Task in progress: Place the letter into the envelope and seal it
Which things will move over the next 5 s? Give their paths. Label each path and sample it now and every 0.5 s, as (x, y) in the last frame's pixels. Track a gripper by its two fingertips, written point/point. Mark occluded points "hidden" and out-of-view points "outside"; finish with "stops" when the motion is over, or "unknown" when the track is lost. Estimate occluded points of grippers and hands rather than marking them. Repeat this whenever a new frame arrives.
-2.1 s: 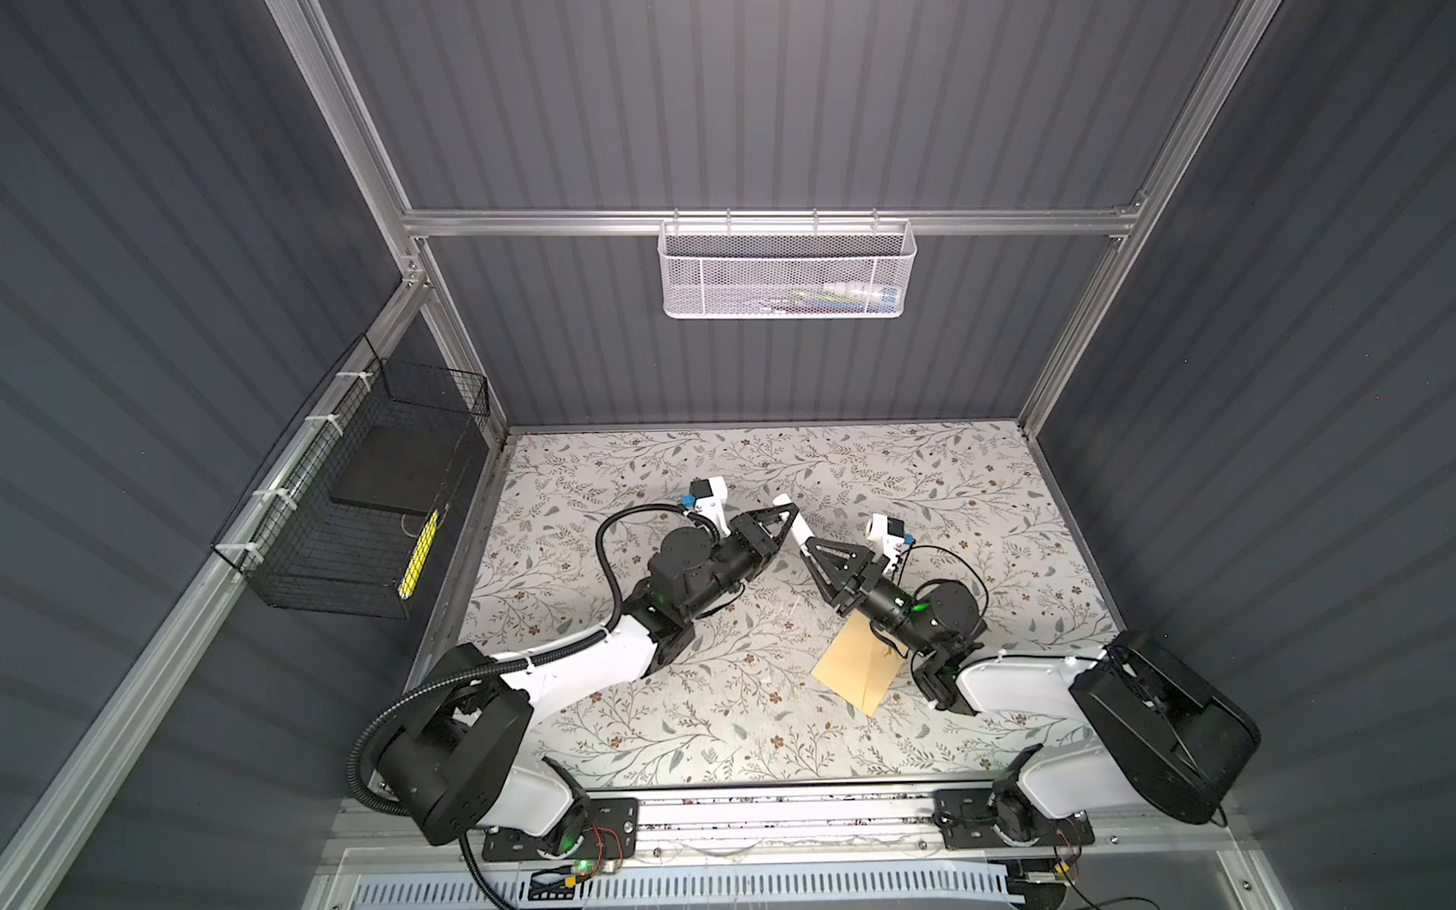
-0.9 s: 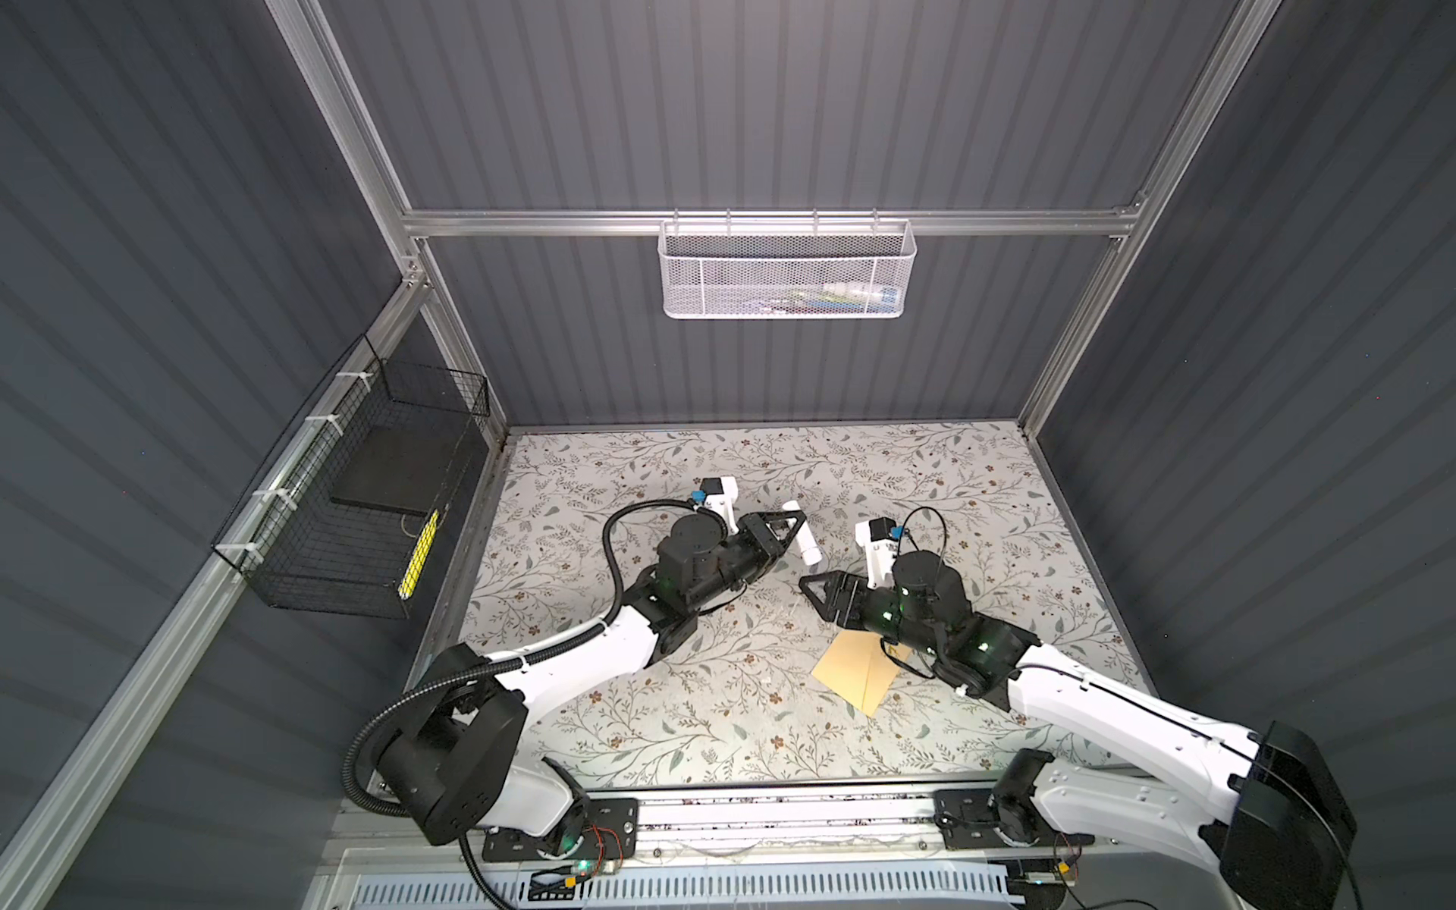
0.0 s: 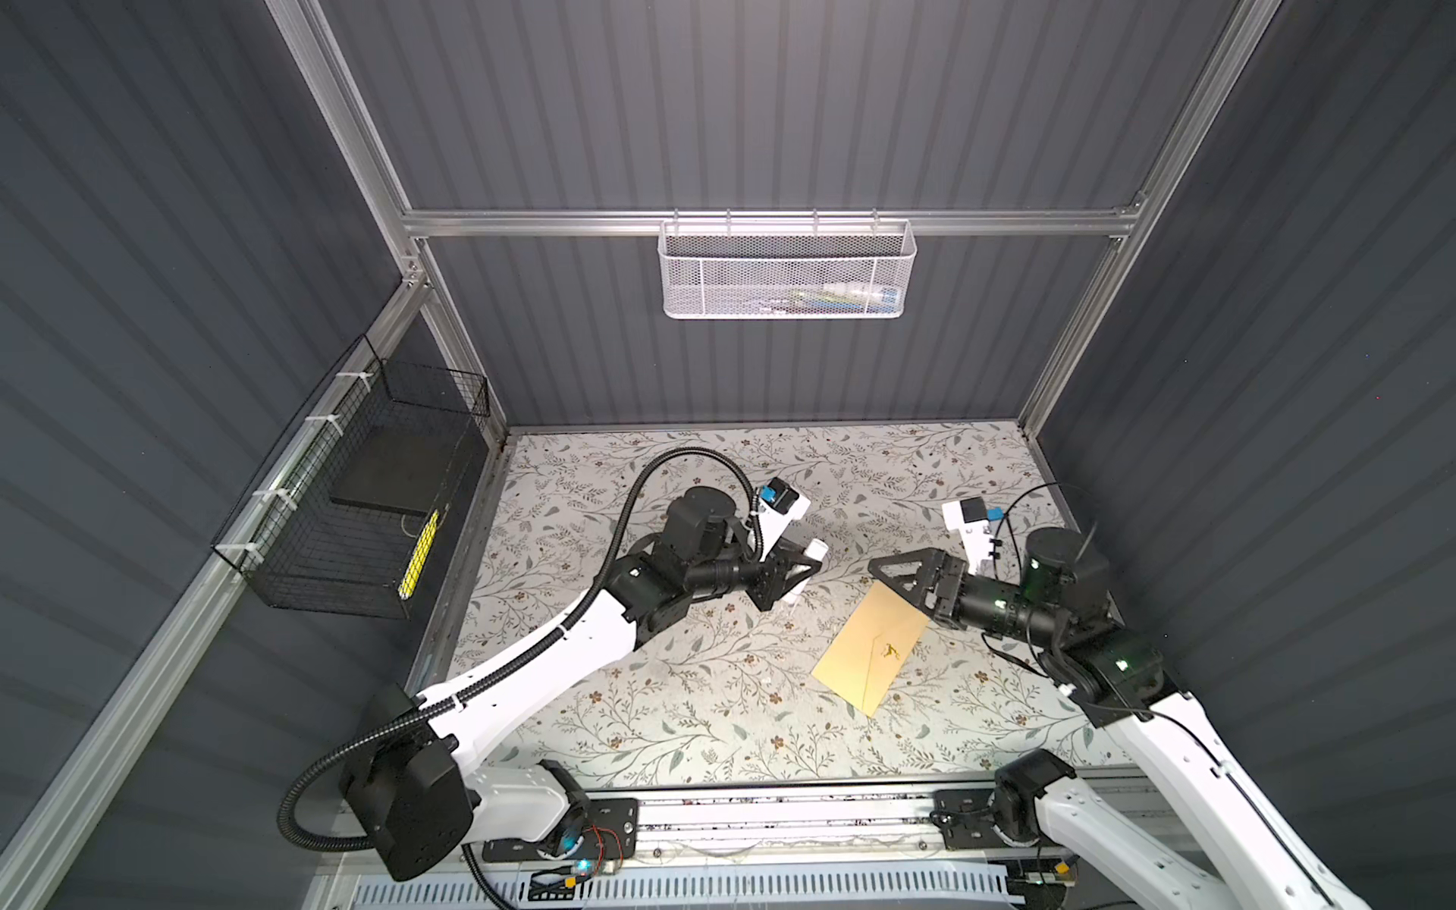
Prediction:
white glue stick: (803, 571) (824, 598) (824, 600) (824, 601) (818, 607) (815, 611) (814, 617) (809, 626) stops
robot's left gripper: (811, 557)/(820, 567) (835, 591)/(841, 605) (837, 594)/(842, 608) (836, 593)/(842, 607) (822, 598)/(832, 623) (821, 605)/(827, 619) (818, 616)/(824, 630) (804, 633)/(809, 648) stops
robot's right gripper: (869, 566)/(890, 580) (840, 572)/(856, 583) (832, 583)/(845, 593) (832, 586)/(837, 590) (835, 587)/(839, 591) (836, 587)/(841, 591) (845, 592)/(870, 607) (921, 595)/(969, 618) (936, 609)/(972, 621) stops

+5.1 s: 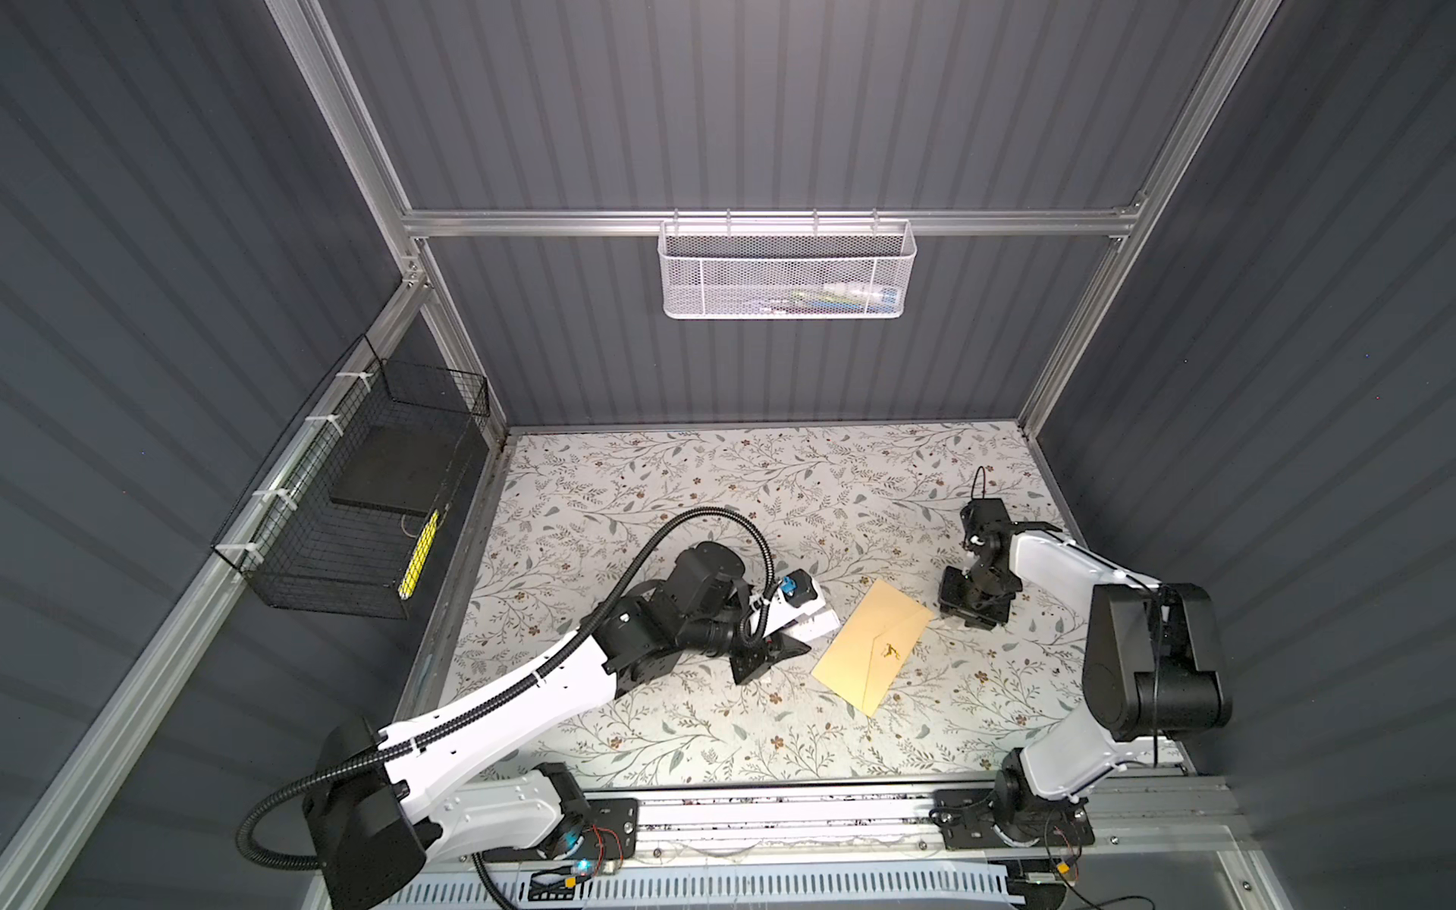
white glue stick: (805, 630) (805, 630) (810, 628) (824, 623) (831, 619) (833, 616) (834, 613) (836, 614) (839, 618) (829, 621) hidden
robot's left gripper: (802, 633)/(807, 648) (802, 633)/(807, 648) (805, 631)/(810, 646) (824, 627)/(830, 641) (840, 617)/(845, 629) (843, 613)/(848, 625) (839, 617)/(843, 629) (837, 621)/(841, 635) (845, 619)/(849, 634) (831, 622)/(836, 635) (777, 619)/(788, 627)
robot's right gripper: (945, 613)/(965, 621) (947, 614)/(964, 620) (946, 604)/(959, 610) (921, 576)/(930, 581) (892, 589)/(896, 592) (878, 592)/(882, 596) (870, 592)/(873, 595) (863, 600)/(866, 604) (852, 608)/(858, 614) (869, 593)/(887, 604) (917, 594)/(953, 616)

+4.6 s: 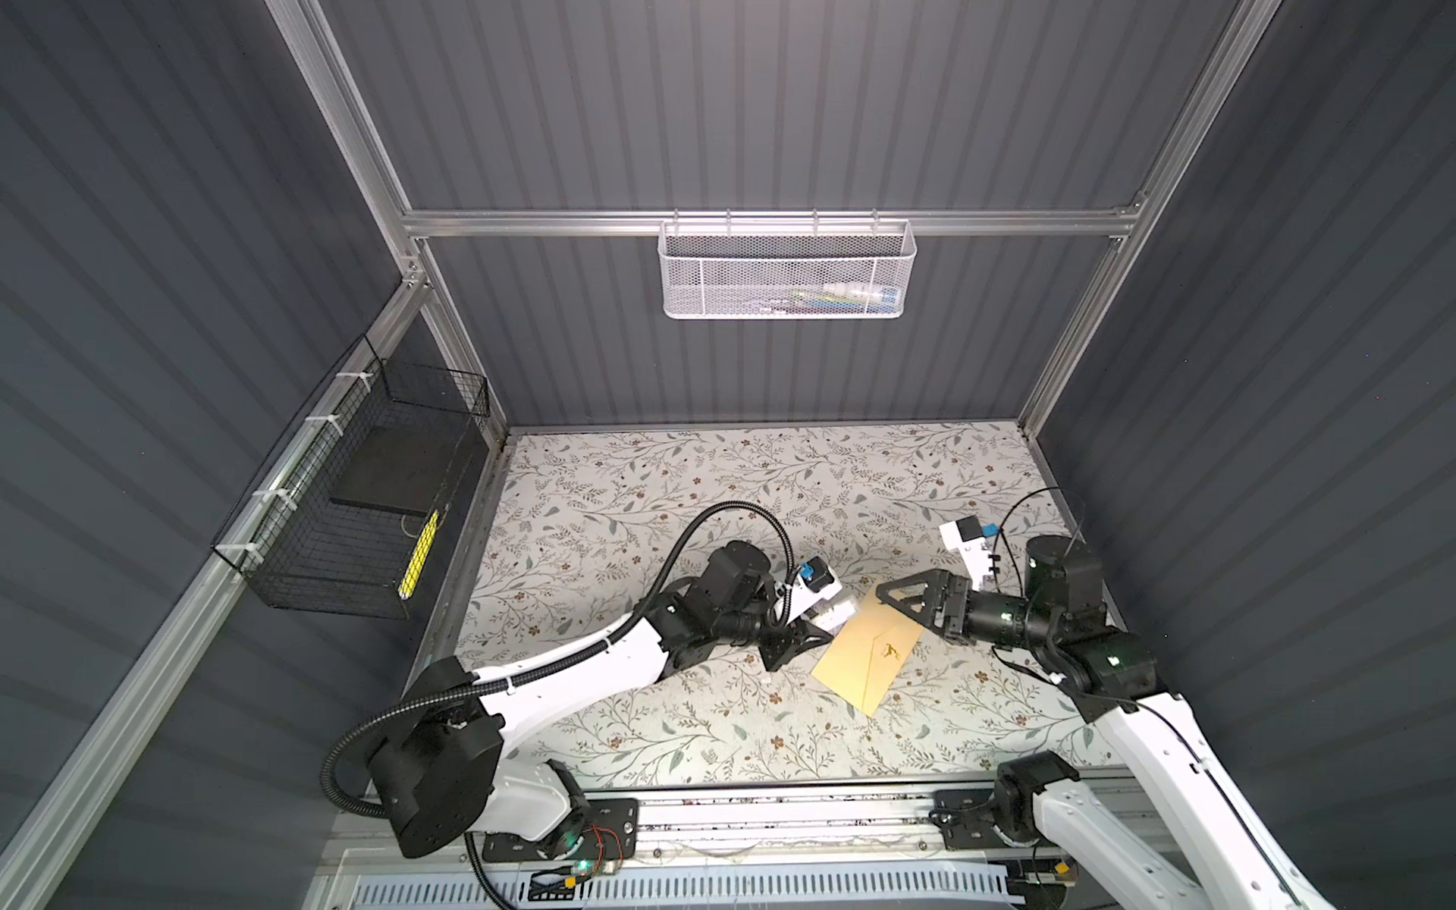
robot's left gripper: (824, 624)/(830, 637) (763, 620)/(775, 626) (737, 632)/(750, 634) (738, 630)/(751, 633) (735, 632)/(749, 634) (737, 637)/(750, 638) (733, 651)/(747, 651) (731, 668)/(745, 669) (745, 678)/(759, 679) stops
robot's right gripper: (877, 592)/(897, 603) (923, 603)/(961, 627) (932, 645)/(942, 651) (923, 650)/(926, 653) (904, 638)/(907, 639) (874, 620)/(878, 622) (867, 592)/(882, 599) (877, 544)/(921, 554) (887, 560)/(931, 567) (885, 592)/(928, 602) (887, 600)/(930, 611)

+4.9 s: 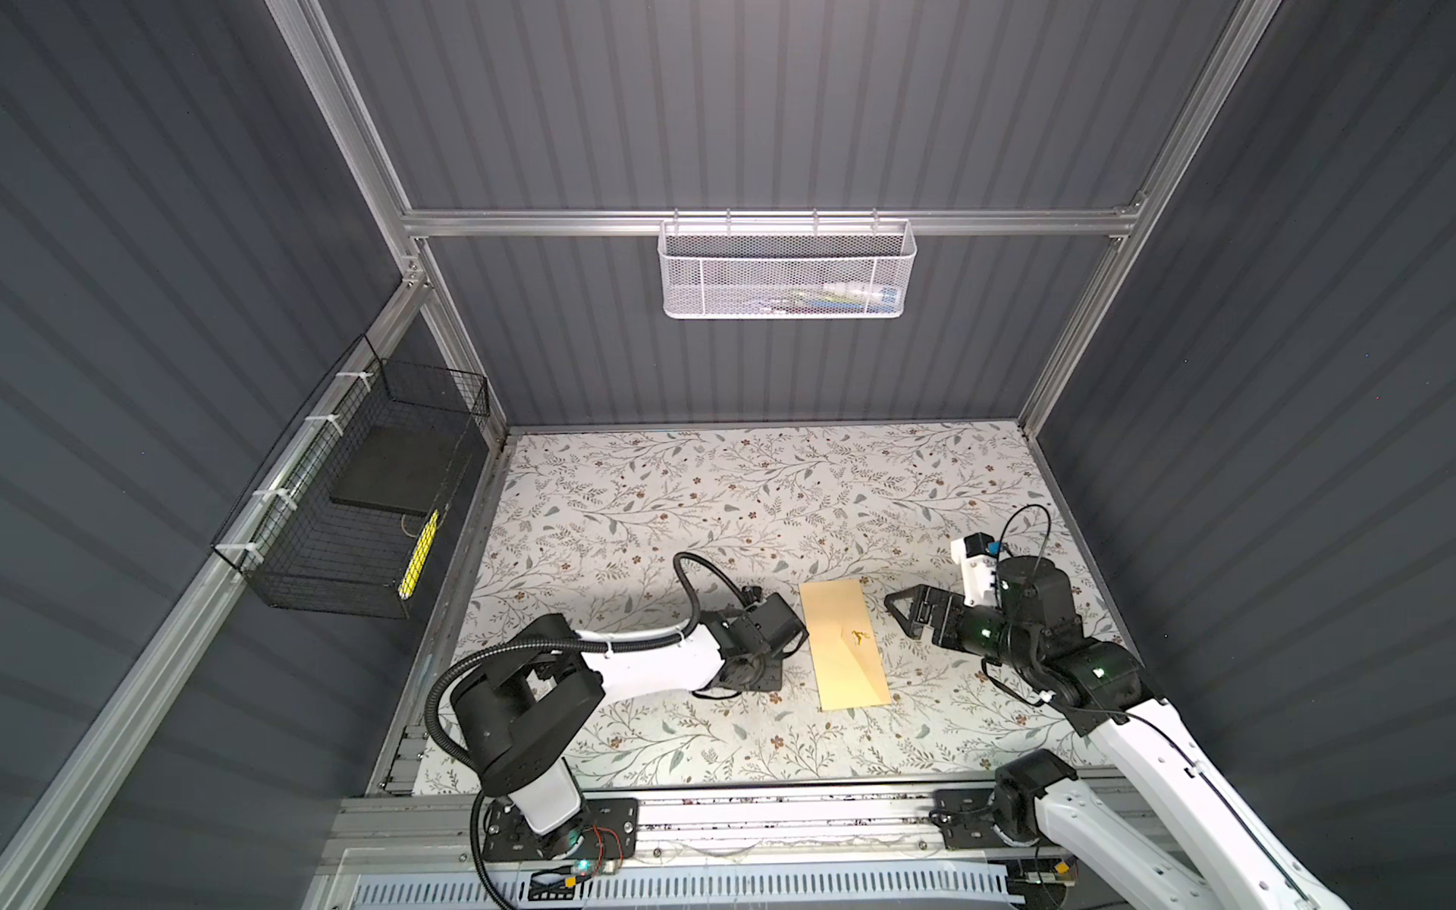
robot's left gripper: (752, 672)/(766, 673) (752, 670)/(772, 670) (738, 667)/(768, 669) (740, 610)/(787, 618) (697, 499)/(764, 515) (657, 473)/(725, 491) (610, 464)/(672, 468) (587, 456)/(647, 458) (577, 488)/(638, 492) (579, 534)/(638, 539) (582, 557)/(638, 562)
robot's right gripper: (887, 599)/(930, 610) (887, 606)/(930, 617) (888, 608)/(932, 620) (894, 612)/(940, 625) (915, 597)/(964, 605) (935, 581)/(991, 584) (960, 523)/(1017, 535) (992, 476)/(1050, 488) (1001, 492)/(1068, 494) (975, 536)/(1038, 536) (965, 558)/(1025, 562)

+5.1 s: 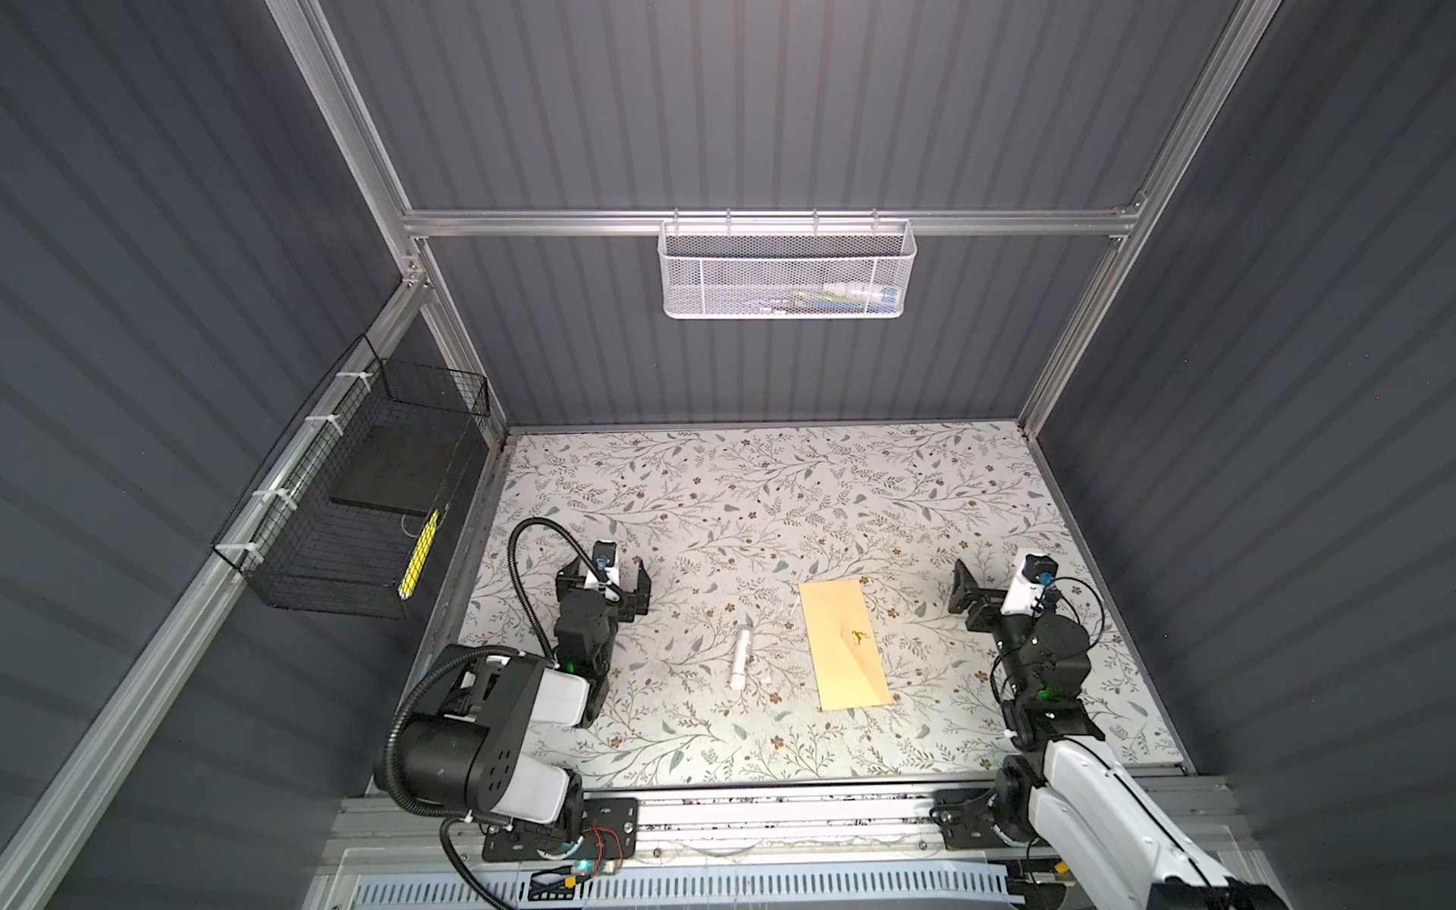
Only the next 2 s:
robot's right gripper: (961, 563)/(1020, 566) (948, 564)/(1005, 565) (963, 548)/(1020, 555) (966, 531)/(1021, 542) (964, 535)/(1019, 546)

